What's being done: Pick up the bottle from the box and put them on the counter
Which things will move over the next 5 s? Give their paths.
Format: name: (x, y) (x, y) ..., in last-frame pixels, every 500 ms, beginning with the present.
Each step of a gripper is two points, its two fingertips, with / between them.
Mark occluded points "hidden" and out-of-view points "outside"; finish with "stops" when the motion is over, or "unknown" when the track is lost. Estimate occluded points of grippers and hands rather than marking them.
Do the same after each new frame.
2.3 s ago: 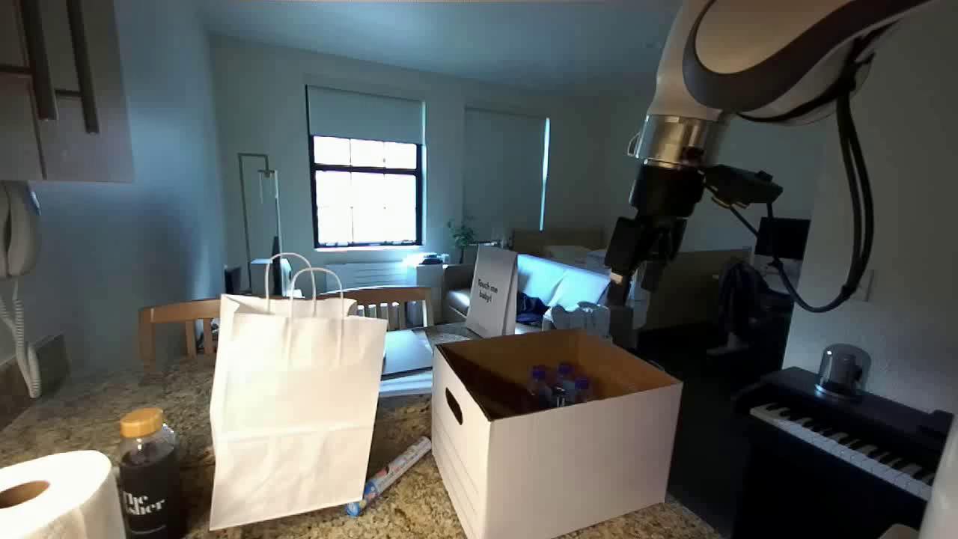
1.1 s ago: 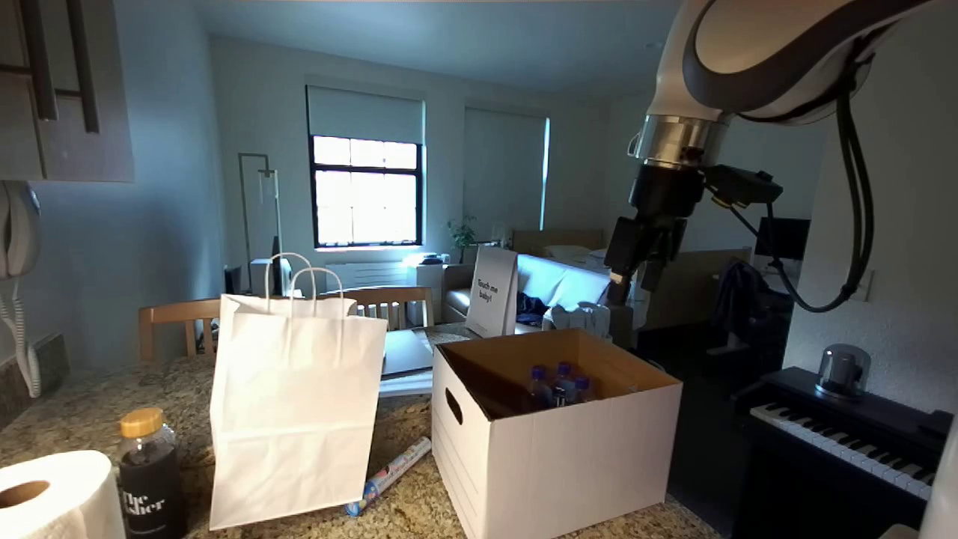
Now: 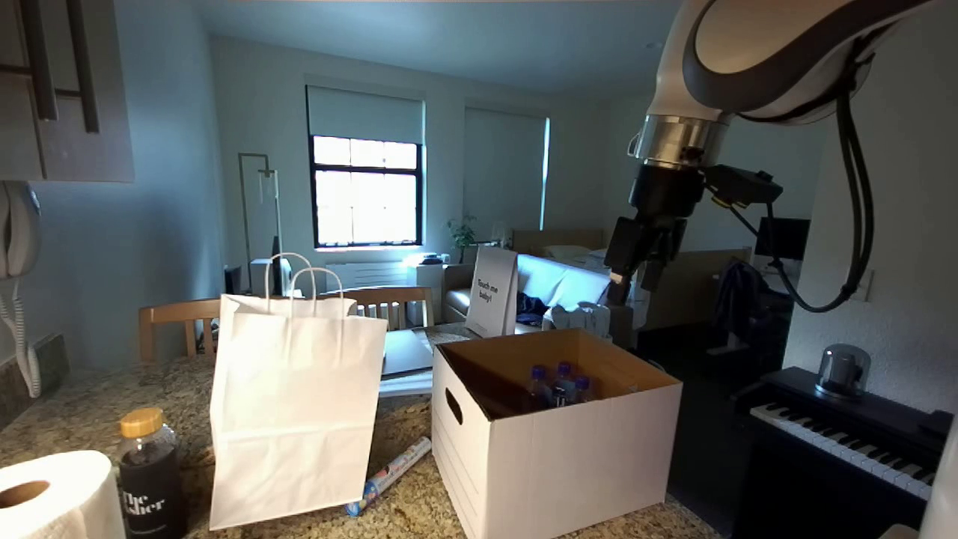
gripper: (648, 291)/(616, 301) (648, 291)/(616, 301) (627, 277)/(593, 285) (619, 240)/(582, 239) (620, 243)/(583, 241) (600, 301)/(563, 299) (575, 341)/(541, 343) (568, 346)/(534, 348) (564, 365)/(531, 370) (549, 370)/(518, 376) (541, 376)/(526, 379)

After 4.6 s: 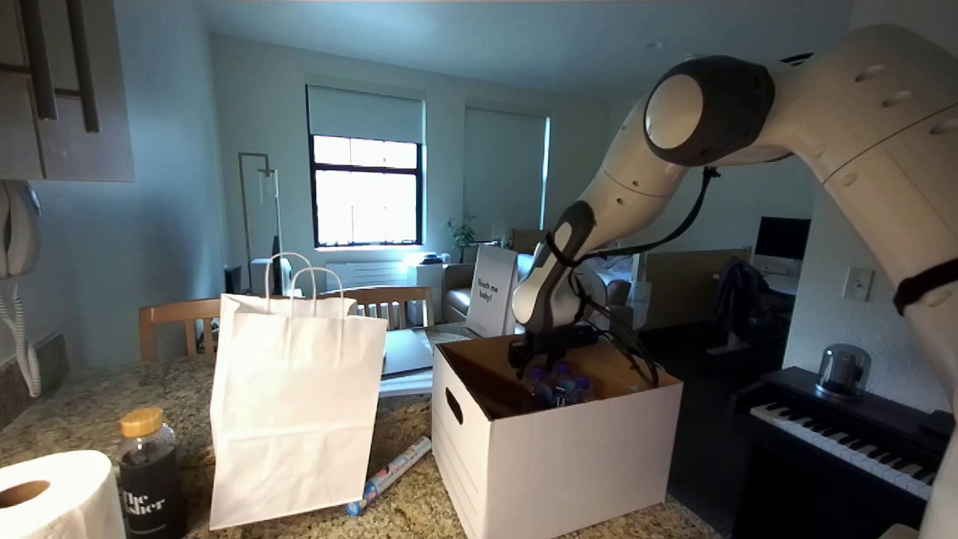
clear water bottle with blue cap: (539, 406) (541, 405) (546, 395) (530, 344) (514, 294) (493, 261) (457, 326) (443, 397) hidden hidden hidden
gripper: (547, 372)/(519, 377) (540, 376)/(527, 379) (550, 368)/(537, 371) (558, 299)/(544, 300) (544, 219)/(529, 219) (499, 216)/(481, 218) (449, 275)/(430, 282) (431, 342)/(415, 354) (400, 384)/(381, 398) (328, 538)/outside (242, 509)/(210, 528)

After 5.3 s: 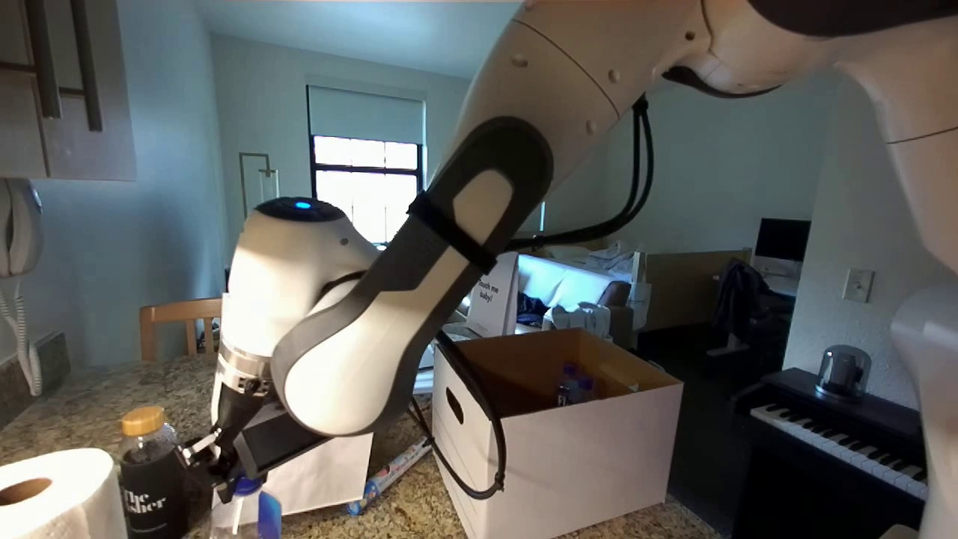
clear water bottle with blue cap: (245, 518) (267, 521) (289, 525) (304, 527) stops
gripper: (256, 479)/(226, 494) (291, 495)/(265, 511) (300, 491)/(266, 510) (323, 466)/(259, 498) (352, 452)/(288, 477) (398, 398)/(342, 418) (485, 318)/(440, 330) (574, 275)/(534, 280) (589, 298)/(550, 308) (593, 318)/(550, 321) (595, 337)/(553, 332)

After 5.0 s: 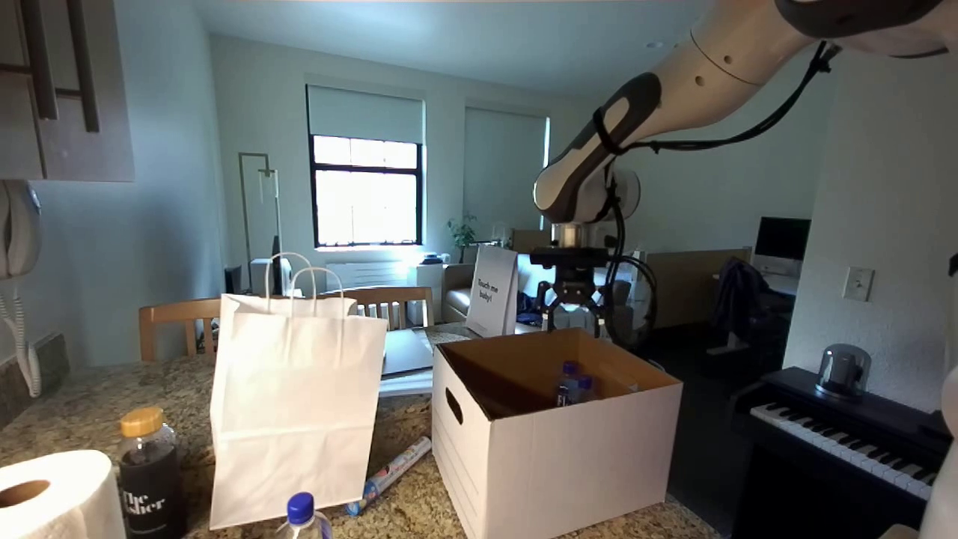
gripper: (595, 337)/(553, 332) (559, 358)/(521, 343) (532, 362)/(491, 347) (554, 326)/(525, 306) (574, 321)/(554, 300) (577, 327)/(560, 304) (584, 345)/(567, 325) (592, 367)/(573, 350) (592, 378)/(570, 363) stops

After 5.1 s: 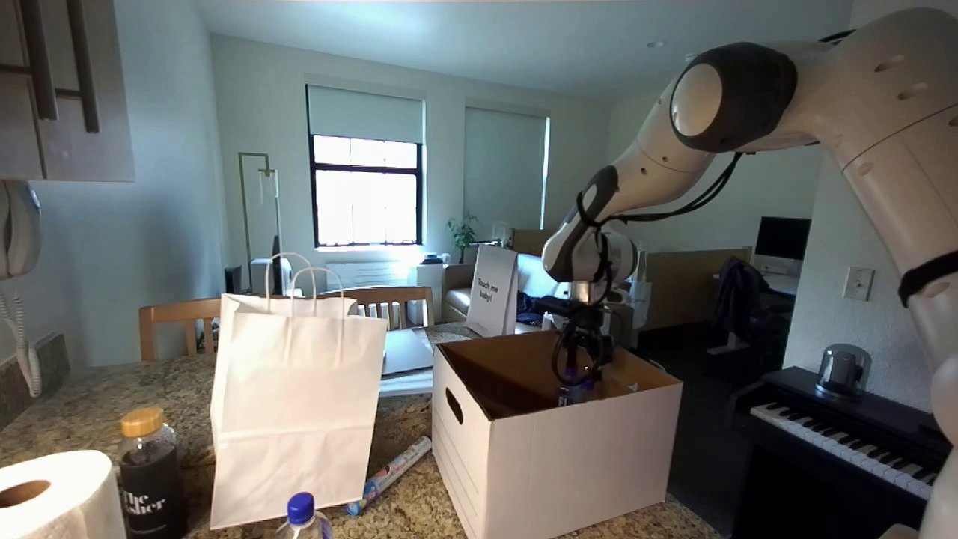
clear water bottle with blue cap: (582, 416) (582, 416) (582, 416) (582, 416) (582, 416) (582, 416) (582, 416) (581, 416) (579, 414) (578, 405) (579, 387)
gripper: (596, 381)/(573, 369) (599, 380)/(576, 368) (601, 374)/(578, 362) (604, 379)/(580, 367) (604, 384)/(580, 372) (604, 386)/(580, 374) (602, 394)/(579, 382) (590, 395)/(578, 389) (583, 391)/(574, 386) (585, 379)/(575, 374) (588, 362)/(576, 359)

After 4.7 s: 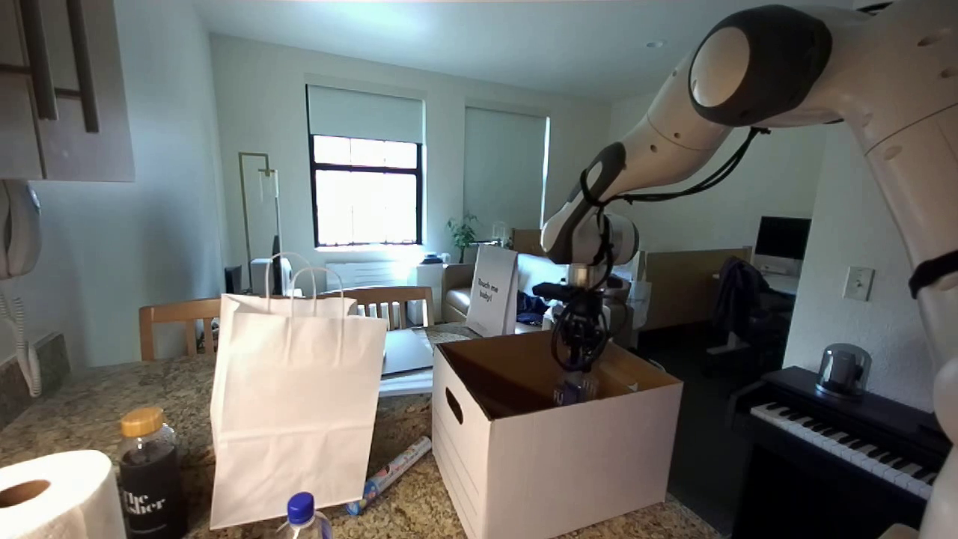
clear water bottle with blue cap: (579, 398) (579, 375) (579, 341) (579, 311) (578, 281) (556, 284) (537, 307) (488, 339) (441, 327) (429, 384) (429, 467)
gripper: (586, 373)/(576, 368) (590, 351)/(577, 349) (588, 314)/(574, 312) (595, 271)/(581, 270) (591, 250)/(577, 249) (566, 252)/(549, 253) (547, 275)/(528, 280) (504, 303)/(482, 312) (463, 270)/(438, 279) (477, 299)/(452, 304) (465, 402)/(439, 408)

